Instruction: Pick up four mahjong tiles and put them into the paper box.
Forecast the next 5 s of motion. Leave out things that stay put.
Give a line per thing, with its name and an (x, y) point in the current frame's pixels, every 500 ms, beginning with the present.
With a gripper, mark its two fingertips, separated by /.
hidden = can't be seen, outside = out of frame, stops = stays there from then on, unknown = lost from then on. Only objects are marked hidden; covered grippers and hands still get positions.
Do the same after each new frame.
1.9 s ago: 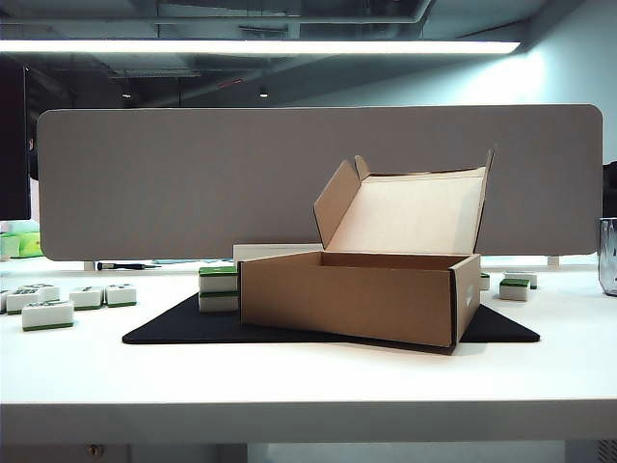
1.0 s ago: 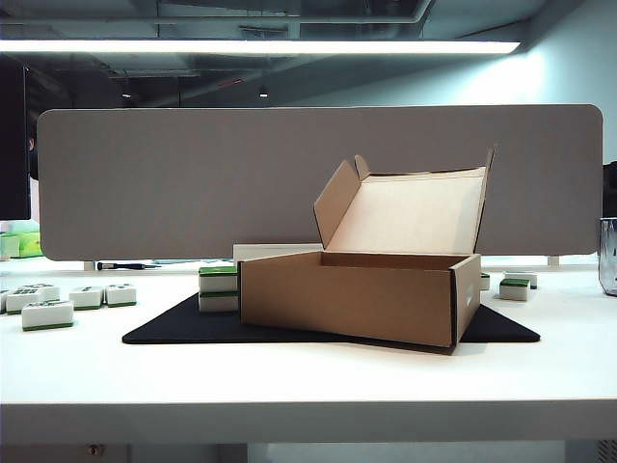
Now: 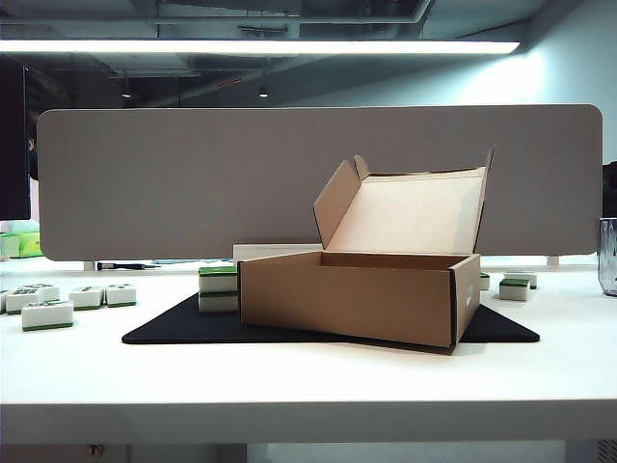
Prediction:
robot's left gripper: outside outside outside outside (147, 75)/(149, 74) (216, 132)/(217, 132) (206, 203)/(222, 213) (212, 245)/(222, 261) (222, 266)/(233, 280) (217, 285)/(227, 302) (217, 302)/(226, 315)

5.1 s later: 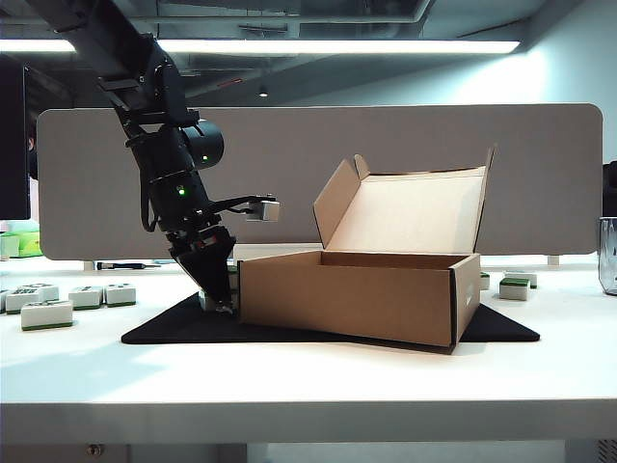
green and white mahjong tile: (219, 280) (238, 208) (344, 196) hidden hidden hidden hidden hidden hidden hidden hidden
green and white mahjong tile: (219, 300) (239, 226) (346, 216) hidden hidden hidden hidden hidden hidden hidden hidden
robot's left gripper: (218, 301)/(228, 313) (229, 227)/(248, 233) (346, 227)/(371, 232) (362, 304)/(389, 317) (361, 304)/(393, 318) (356, 287)/(391, 300) (328, 188)/(362, 189) (208, 84)/(238, 79) (35, 73)/(69, 71) outside outside

